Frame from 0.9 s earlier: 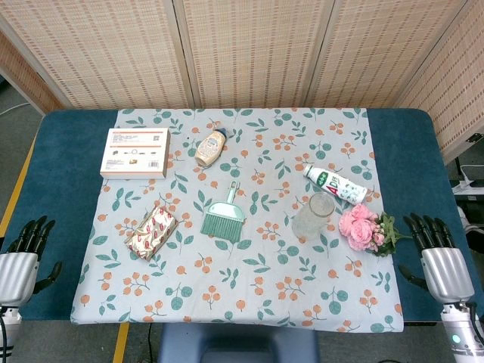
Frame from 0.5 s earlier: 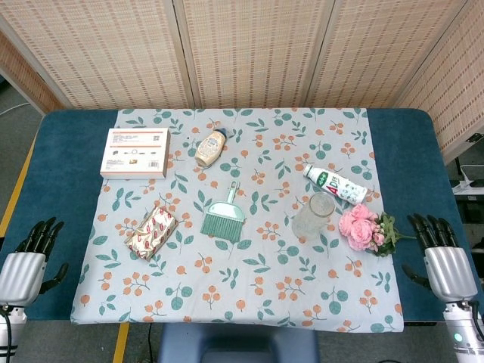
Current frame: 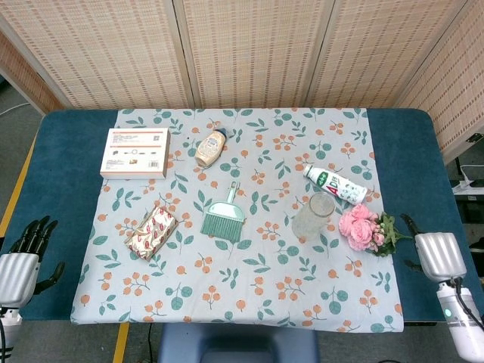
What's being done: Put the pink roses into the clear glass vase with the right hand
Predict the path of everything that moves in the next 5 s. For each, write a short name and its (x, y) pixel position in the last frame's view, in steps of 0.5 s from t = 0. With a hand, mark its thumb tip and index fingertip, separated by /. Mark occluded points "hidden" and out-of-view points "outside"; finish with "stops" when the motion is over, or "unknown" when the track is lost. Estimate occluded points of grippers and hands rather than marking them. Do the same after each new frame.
pink rose bouquet: (370, 231) (369, 230) (370, 231) (376, 235) (395, 237) (402, 225) (365, 200) (349, 196) (345, 195) (343, 196) (328, 195)
right robot hand: (405, 262)/(402, 215) (384, 255)/(380, 216) (372, 250)/(369, 219) (381, 252)/(377, 226) (409, 258)/(402, 228) (417, 253)/(412, 219) (377, 228)/(370, 191) (362, 222)/(355, 188) (355, 220)/(348, 187) (349, 221)/(348, 182) (348, 224)/(355, 170)

